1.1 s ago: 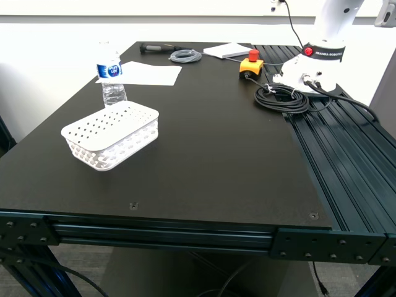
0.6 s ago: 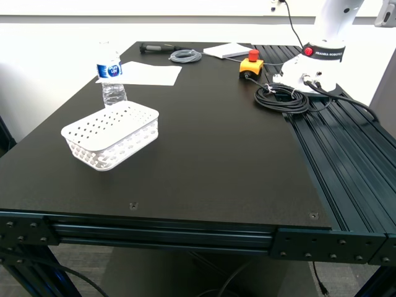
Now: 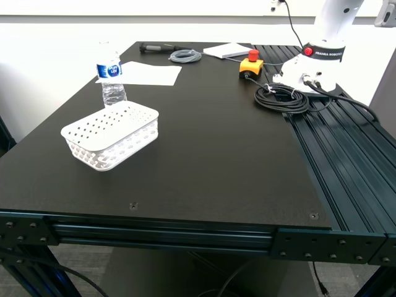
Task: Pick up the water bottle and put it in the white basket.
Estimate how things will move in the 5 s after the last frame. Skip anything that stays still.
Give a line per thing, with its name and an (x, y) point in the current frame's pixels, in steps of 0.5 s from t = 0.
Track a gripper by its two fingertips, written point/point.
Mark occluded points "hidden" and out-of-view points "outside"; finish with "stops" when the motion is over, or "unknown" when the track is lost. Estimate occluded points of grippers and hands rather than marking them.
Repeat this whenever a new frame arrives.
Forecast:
clear water bottle with blue label: (111, 80) (111, 80) (111, 80) (111, 80) (111, 80) (111, 80) (111, 80) (106, 65) (98, 42) (108, 69) (110, 81)
black robot gripper: outside outside outside (104, 54)/(102, 46) (107, 57)/(105, 49) (110, 60)/(108, 52) (114, 67)/(111, 60) (113, 49)/(110, 42) (110, 17)/(106, 12) (125, 43)/(121, 37) (125, 55)/(122, 49)

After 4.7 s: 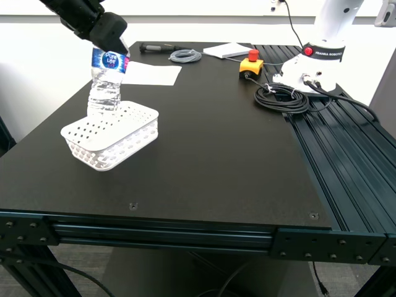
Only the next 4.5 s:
clear water bottle with blue label: (108, 78) (111, 84) (115, 88) (119, 90) stops
black robot gripper: (126, 53)/(122, 47) (125, 56)/(121, 50) (126, 53)/(120, 45) (126, 44)/(119, 35) (127, 34)/(119, 26) stops

